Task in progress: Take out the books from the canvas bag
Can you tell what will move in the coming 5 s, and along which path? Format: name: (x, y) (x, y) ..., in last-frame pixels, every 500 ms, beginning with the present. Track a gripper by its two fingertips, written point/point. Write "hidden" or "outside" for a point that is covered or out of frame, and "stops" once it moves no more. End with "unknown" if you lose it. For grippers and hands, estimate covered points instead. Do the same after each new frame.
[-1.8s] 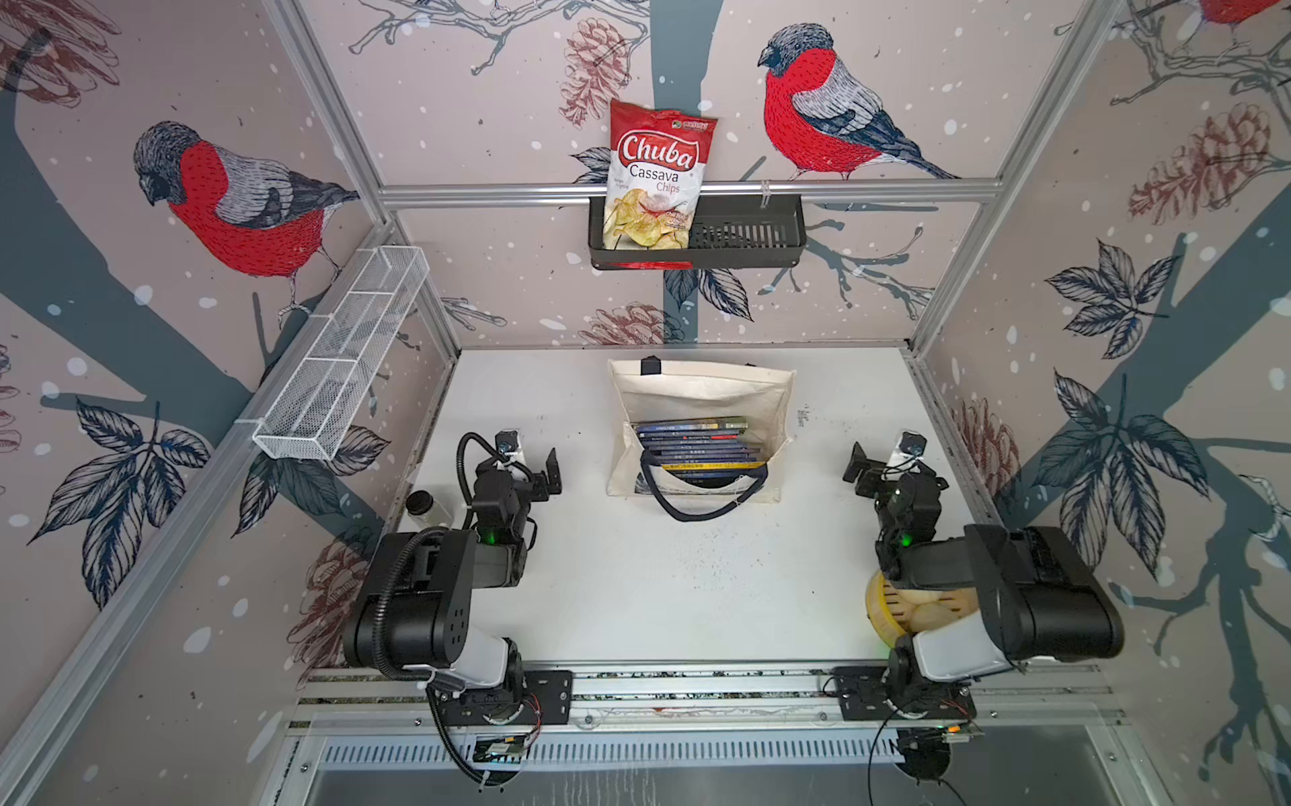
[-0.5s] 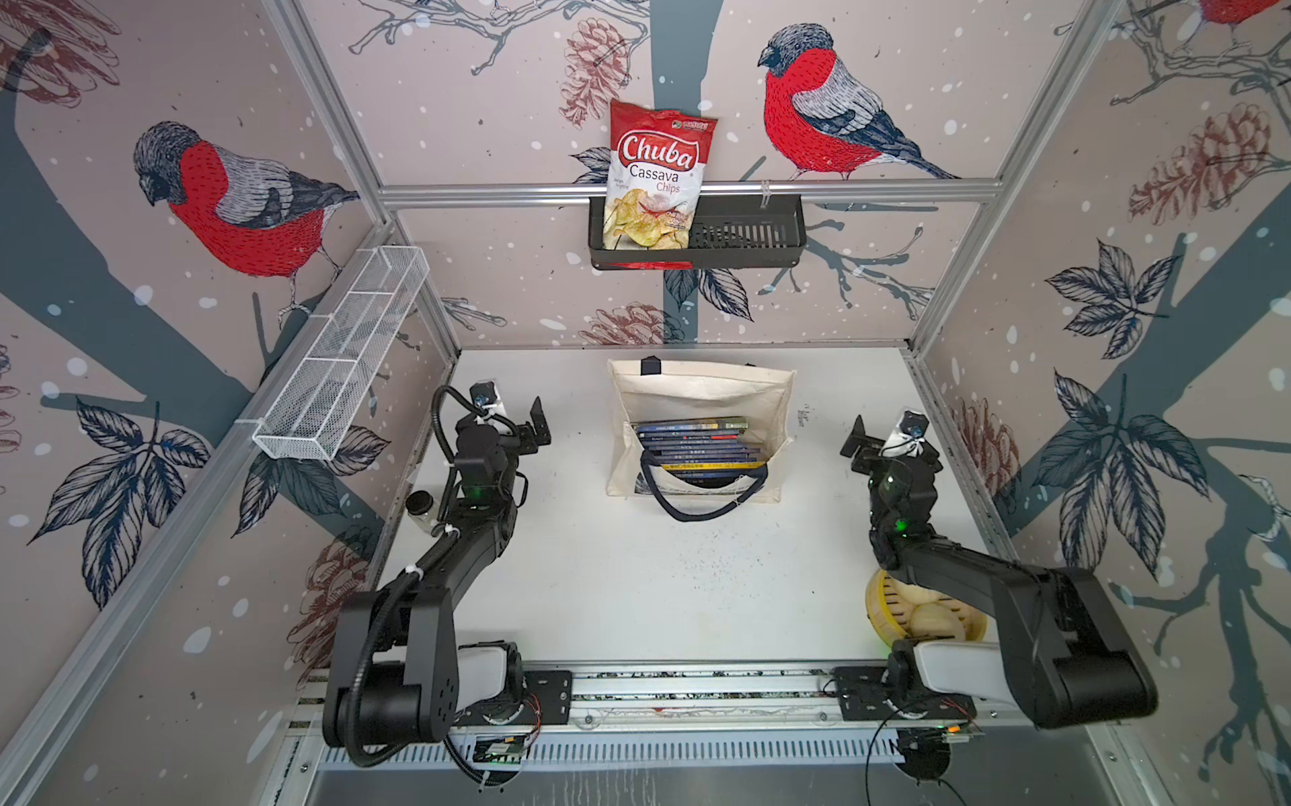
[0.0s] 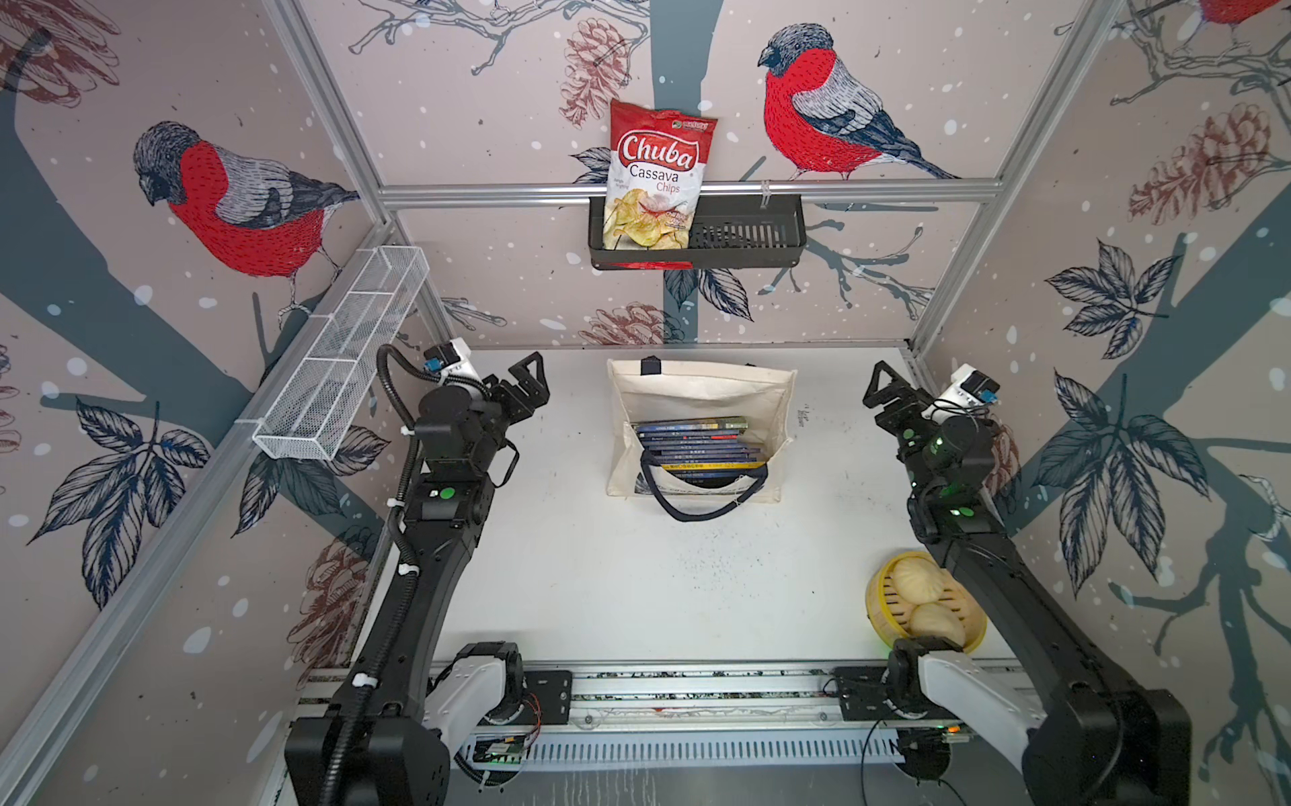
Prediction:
cream canvas tote bag: (700, 433) (700, 433) (700, 433) (700, 434) (701, 439) (703, 445) (706, 452) (709, 465) (700, 466) stops
blue and green landscape book: (690, 427) (690, 427) (690, 427) (690, 427) (694, 428) (698, 430) (705, 434) (712, 442) (697, 440) (687, 435) (687, 436)
robot's left gripper: (495, 375)/(538, 354) (582, 353)/(632, 333) (598, 400)/(652, 392) (608, 420)/(642, 418) (623, 422)/(627, 422) (631, 433)/(634, 432) (636, 437)/(640, 437) (641, 442)/(644, 442) (638, 459)/(641, 459) (638, 462)/(641, 462) (639, 469)/(643, 469)
robot's right gripper: (880, 364)/(916, 389) (841, 376)/(882, 396) (838, 379)/(883, 398) (816, 385)/(863, 399) (779, 382)/(827, 389) (743, 421)/(793, 432) (746, 448)/(795, 462) (748, 468)/(780, 478) (722, 478)/(750, 489) (720, 451)/(760, 472) (752, 462)/(795, 483)

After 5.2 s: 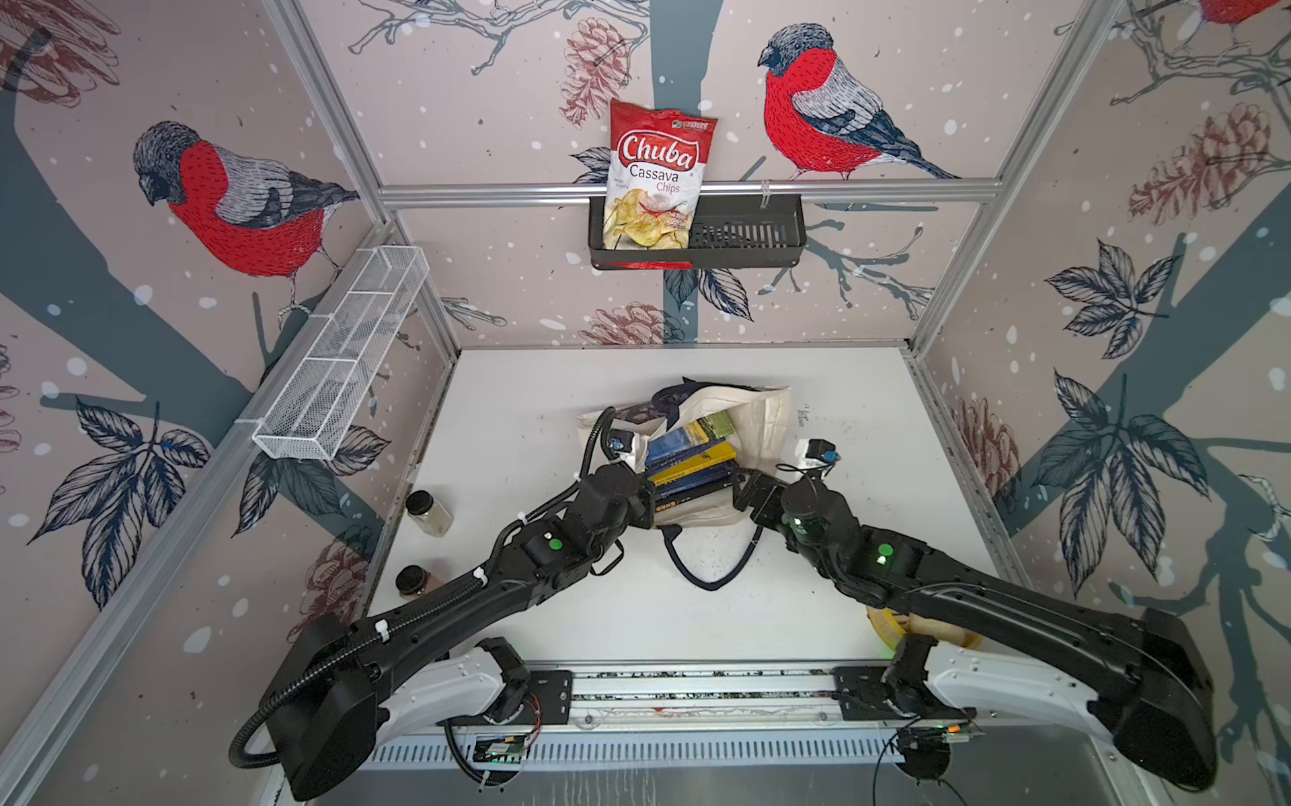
blue and green landscape book: (688, 437) (686, 439) (686, 439) (686, 438) (686, 436) (686, 434) (729, 422) (800, 402) (871, 383) (867, 412) (848, 442)
robot's right gripper: (732, 471)/(773, 488) (688, 455)/(712, 468) (682, 445)/(698, 460) (687, 434)/(698, 444) (683, 423)/(693, 432) (683, 418)/(685, 420) (684, 432)/(687, 434) (743, 424)/(747, 426) (875, 383)/(878, 386) (882, 430)/(884, 434) (856, 451)/(857, 455)

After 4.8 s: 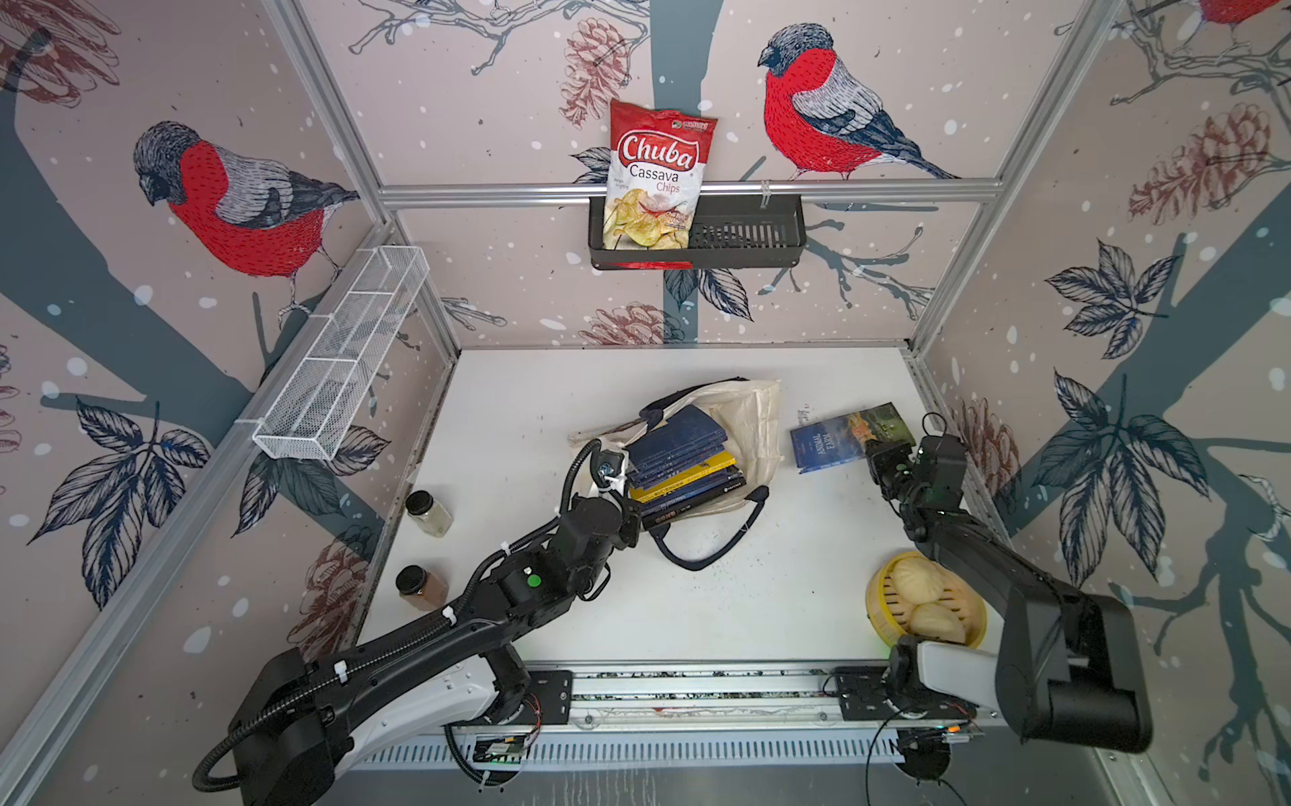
blue and green landscape book: (853, 437) (839, 450) (832, 459) stops
robot's left gripper: (625, 480)/(628, 481) (635, 480)/(638, 481) (636, 493)/(639, 494) (635, 497)/(638, 498) (637, 502)/(639, 504) stops
robot's right gripper: (867, 442)/(869, 446) (848, 465)/(849, 469) (846, 459)/(857, 493) (816, 453)/(838, 488) (716, 472)/(746, 488) (674, 457)/(695, 470) (671, 457)/(687, 470) (678, 438)/(690, 447) (673, 436)/(685, 446) (669, 434)/(673, 438) (667, 440)/(680, 452)

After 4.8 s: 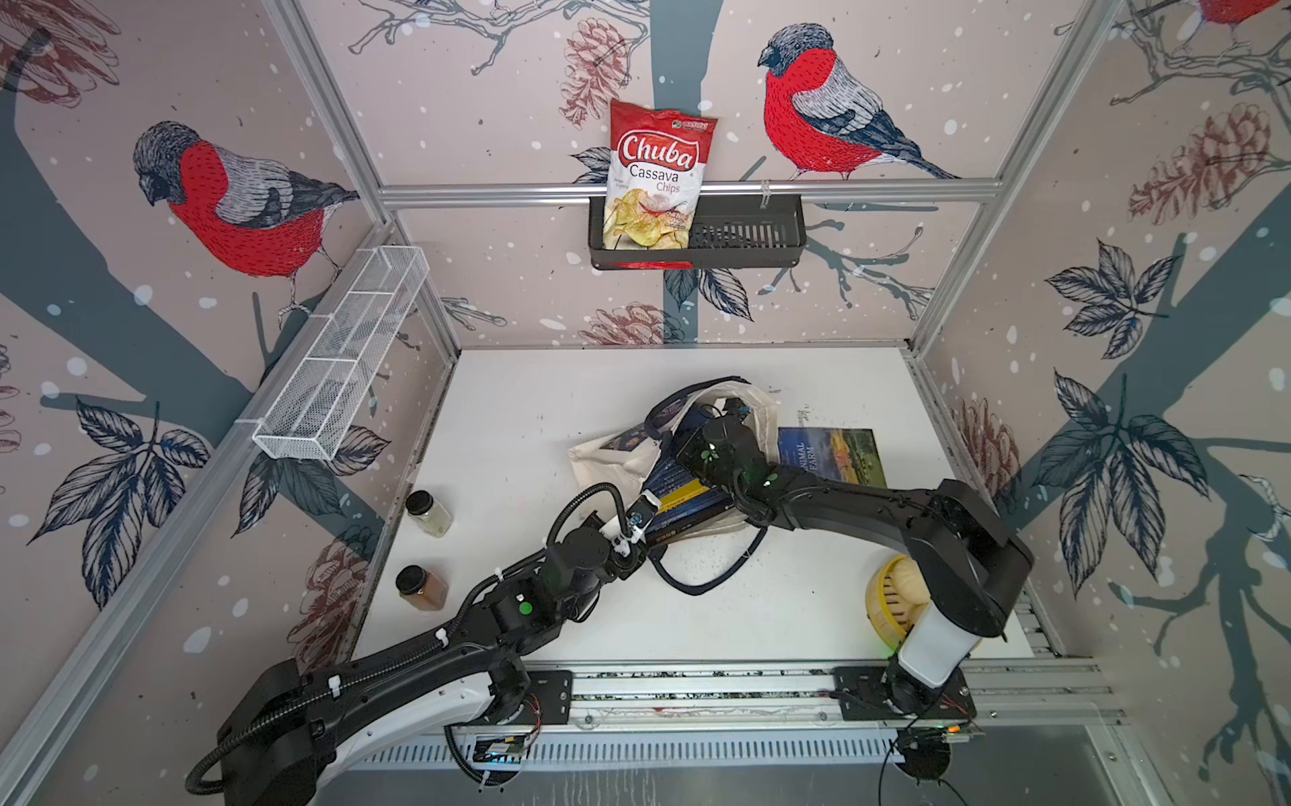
navy book with yellow label: (686, 453) (686, 455) (686, 455) (687, 455) (689, 452) (690, 449) (693, 451) (700, 455) (784, 440) (888, 421) (857, 441)
robot's right gripper: (667, 435)/(672, 440) (675, 449)/(691, 463) (676, 451)/(691, 465) (683, 452)/(694, 463) (693, 441)/(701, 448) (681, 434)/(693, 444) (668, 432)/(671, 435) (692, 441)/(696, 443) (776, 421)/(780, 423) (896, 417)/(899, 421) (863, 436)/(865, 440)

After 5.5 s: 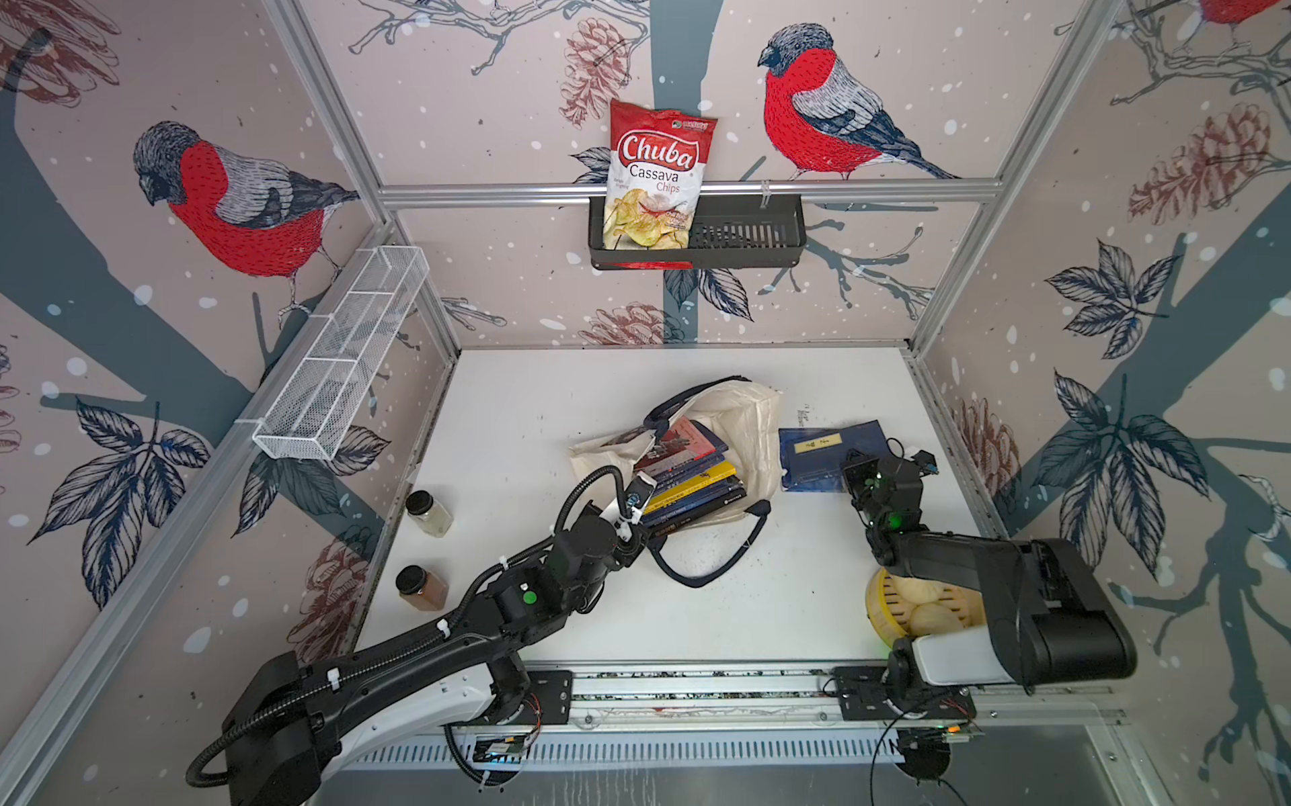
pink and red book: (674, 449) (674, 449) (674, 449) (676, 450) (679, 453) (681, 453) (684, 453) (687, 452) (688, 451) (693, 450) (716, 445)
robot's right gripper: (849, 451)/(850, 455) (838, 463)/(840, 472) (843, 453)/(849, 487) (850, 461)/(859, 505) (771, 446)/(791, 475) (695, 460)/(720, 479) (667, 462)/(688, 479) (670, 449)/(684, 462) (668, 439)/(682, 451) (671, 444)/(684, 456) (651, 444)/(658, 450)

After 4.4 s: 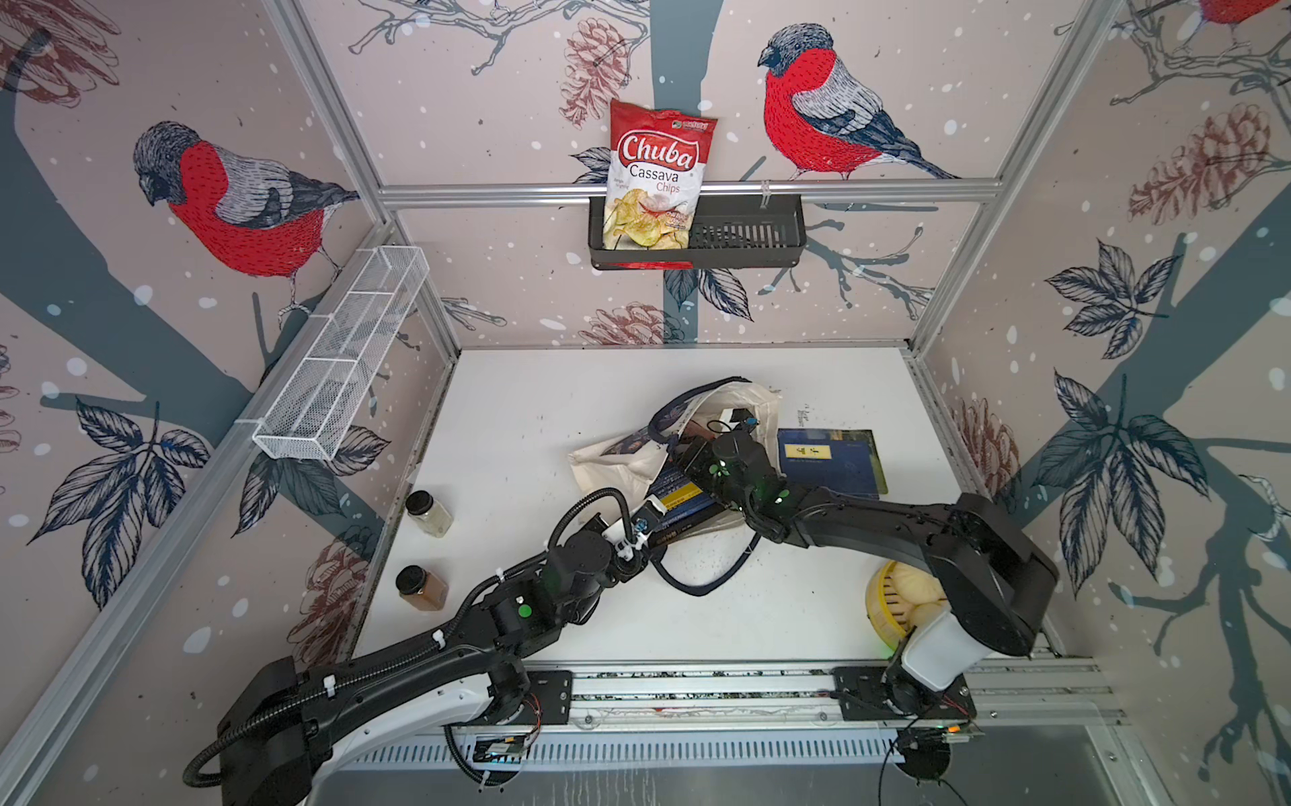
pink and red book: (688, 451) (711, 446) (735, 441) (758, 435) (804, 439) (850, 443) (839, 455) (833, 472) stops
robot's right gripper: (670, 442)/(683, 453) (655, 442)/(664, 450) (679, 456)/(681, 458) (763, 438)/(765, 440) (906, 412)/(907, 414) (869, 448)/(869, 450) (844, 459)/(845, 462) (838, 465)/(841, 488) (837, 456)/(842, 499) (839, 464)/(845, 511) (803, 436)/(820, 476)

